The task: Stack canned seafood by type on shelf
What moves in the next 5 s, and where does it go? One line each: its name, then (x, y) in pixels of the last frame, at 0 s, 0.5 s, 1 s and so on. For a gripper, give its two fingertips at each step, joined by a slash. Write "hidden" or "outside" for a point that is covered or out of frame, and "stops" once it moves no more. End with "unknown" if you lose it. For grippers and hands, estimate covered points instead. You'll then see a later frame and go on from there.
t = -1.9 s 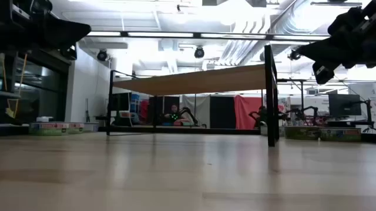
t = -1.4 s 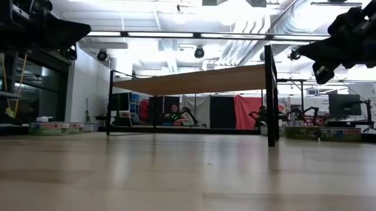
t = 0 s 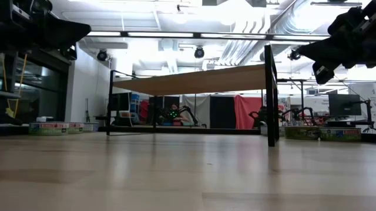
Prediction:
green-label tuna can: hidden hidden hidden hidden hidden hidden hidden (360, 148) (274, 143) (238, 142) (234, 142)
wooden shelf with black frame: (194, 93) (194, 93) (194, 93) (194, 93) (194, 93) (194, 93) (194, 93) (194, 93) (185, 90) (180, 88) (182, 89)
robot's left gripper: (88, 21)/(88, 21) (88, 21)/(88, 21) (88, 21)/(88, 21) (88, 21)/(88, 21) (88, 21)/(88, 21) (88, 19)/(88, 19) (89, 16)/(89, 15) (97, 12)/(97, 12) outside outside (160, 52)/(160, 52)
robot's right gripper: (299, 51)/(299, 51) (299, 51)/(299, 51) (299, 51)/(299, 51) outside outside outside outside outside (245, 130)/(245, 130) (261, 94)/(261, 94) (313, 46)/(313, 46)

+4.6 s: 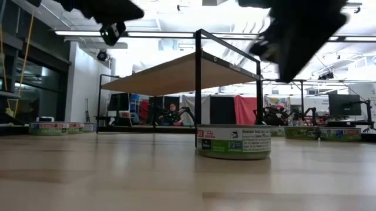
green-label tuna can: (234, 142) (234, 142) (234, 142) (234, 142) (234, 142) (234, 142) (202, 143) (147, 145) (113, 147) stops
wooden shelf with black frame: (179, 87) (183, 89) (186, 91) stops
robot's left gripper: (140, 7)/(140, 7) (170, 58)/(170, 58) (218, 60)/(218, 60) (206, 51)/(206, 51) (162, 37)/(162, 37) (116, 60)/(116, 59) (58, 37)/(58, 37) (97, 43)/(97, 43) (111, 14)/(111, 14) (68, 33)/(68, 33) (66, 85)/(66, 85)
robot's right gripper: (287, 83)/(287, 83) (311, 47)/(311, 47) (311, 52)/(311, 52) (289, 40)/(289, 40) (253, 110)/(253, 110) (235, 113)/(235, 113) (243, 129)/(243, 129) (146, 121)/(146, 121) (246, 65)/(246, 65) (224, 93)/(224, 93) (187, 146)/(187, 146)

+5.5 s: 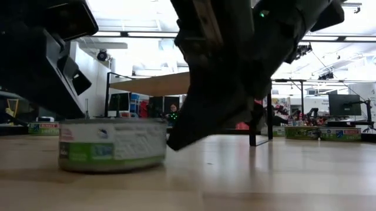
green-label tuna can: (112, 145) (73, 112) (94, 113) (125, 115) (137, 116) (151, 105) (188, 52) (225, 51) (235, 65) (234, 68) (234, 69)
robot's left gripper: (73, 109)/(73, 109) (67, 132)/(67, 132) (47, 73)/(47, 73) (18, 23)/(17, 22) (44, 41)/outside outside outside outside outside outside outside
robot's right gripper: (168, 147)/(168, 147) (140, 75)/(140, 75) outside (146, 38)/(140, 59) (155, 58)/(141, 69) (154, 123)/(143, 118) (154, 14)/(154, 18) (242, 44)/(244, 41) (234, 64)/(236, 61) (238, 67)/(239, 63) outside/(233, 4)

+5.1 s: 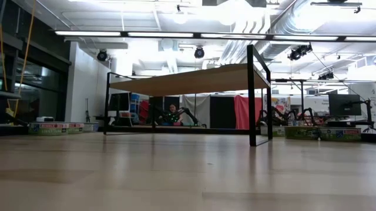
green-label tuna can: (340, 134) (340, 134) (339, 134) (338, 134) (337, 134) (339, 138) (343, 145) (316, 149) (166, 146) (136, 145) (136, 145)
robot's left gripper: outside outside outside outside outside outside outside outside outside outside (126, 60)/(122, 46)
robot's right gripper: outside (375, 77)/(375, 77) (337, 106)/(337, 106) (334, 120)/(334, 120) (335, 132)/(335, 132) (339, 132)/(339, 132) (373, 136)/(373, 136) (301, 152)/(301, 152) (114, 44)/(114, 44) (263, 80)/(263, 80) (259, 95)/(259, 95)

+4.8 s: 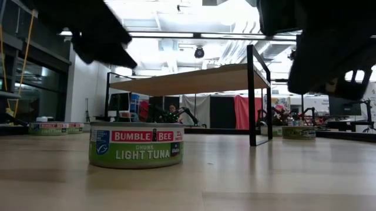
green-label tuna can: (136, 145) (136, 145) (137, 145) (132, 142) (120, 124) (75, 110) (35, 108) (50, 84) (91, 45) (134, 36) (177, 46)
robot's left gripper: (133, 54)/(126, 27) (121, 67)/(121, 67) (112, 113)/(112, 113) (109, 115)/(109, 115) (101, 118)/(101, 118) (81, 128)/(81, 128) outside outside outside (74, 11)/(74, 11) (116, 11)/(116, 11)
robot's right gripper: (292, 92)/(292, 92) (221, 119)/(221, 119) (212, 141)/(212, 141) (185, 139)/(185, 139) (143, 74)/(143, 74) (116, 29)/(116, 29) outside (45, 55)/(66, 85) (89, 77)/(93, 84) outside (224, 45)/(226, 43)

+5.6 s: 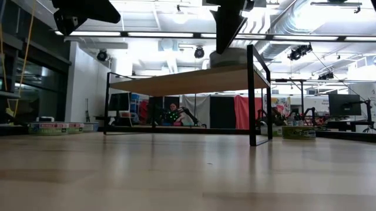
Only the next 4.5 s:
robot's left gripper: (117, 8)/(117, 8) (116, 8)/(116, 8) outside outside outside outside outside outside outside outside
robot's right gripper: (219, 53)/(224, 50) (210, 13)/(221, 16) (221, 54)/(222, 54) (217, 68)/(217, 68) (222, 71)/(222, 71) (236, 75)/(236, 75) (241, 72)/(241, 72) (228, 49)/(228, 49) (233, 53)/(233, 53) (237, 60)/(237, 60)

